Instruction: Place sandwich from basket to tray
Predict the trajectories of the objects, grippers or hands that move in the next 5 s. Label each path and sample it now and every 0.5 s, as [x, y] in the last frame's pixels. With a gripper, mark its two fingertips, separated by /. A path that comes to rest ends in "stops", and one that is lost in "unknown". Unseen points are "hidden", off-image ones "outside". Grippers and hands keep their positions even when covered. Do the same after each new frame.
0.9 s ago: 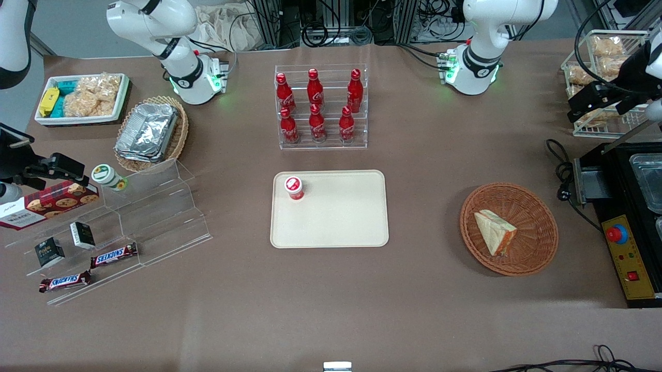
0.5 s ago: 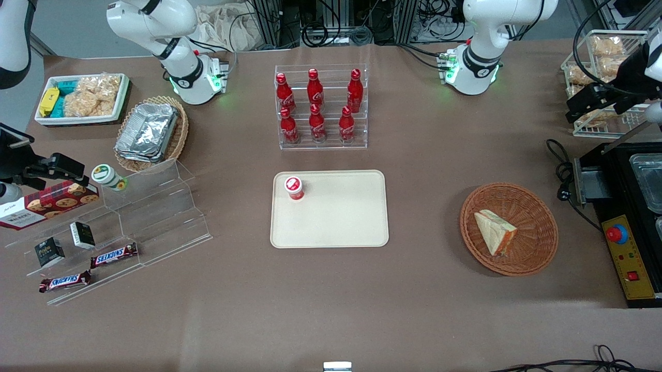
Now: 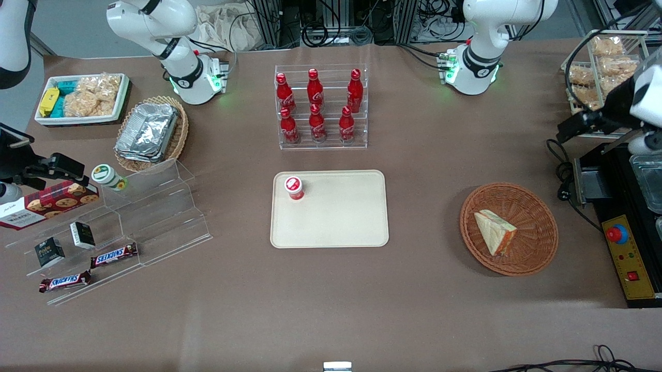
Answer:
triangular sandwich: [494, 231] [494, 231] [494, 231] [494, 231] [494, 232] [503, 222] [520, 182] [479, 132] [412, 150] hidden hidden
gripper: [564, 145]/[604, 136] [540, 193]/[574, 182] [515, 225]/[543, 214] [501, 242]/[526, 231] [499, 244]/[516, 236] [513, 236]/[519, 233] [537, 190]/[543, 189] [485, 139]/[492, 137] [417, 155]/[423, 153] [384, 199]/[389, 197] [376, 216]/[381, 214]

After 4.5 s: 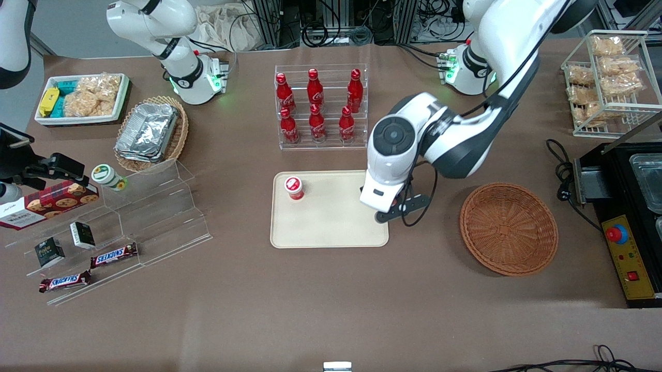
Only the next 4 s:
gripper: [384, 199]/[389, 197] [376, 216]/[381, 214] [370, 218]/[379, 215] [363, 228]/[390, 214] [408, 217]/[435, 193] [466, 212]/[498, 191] [545, 191]/[585, 178] [585, 160]/[629, 153] unknown

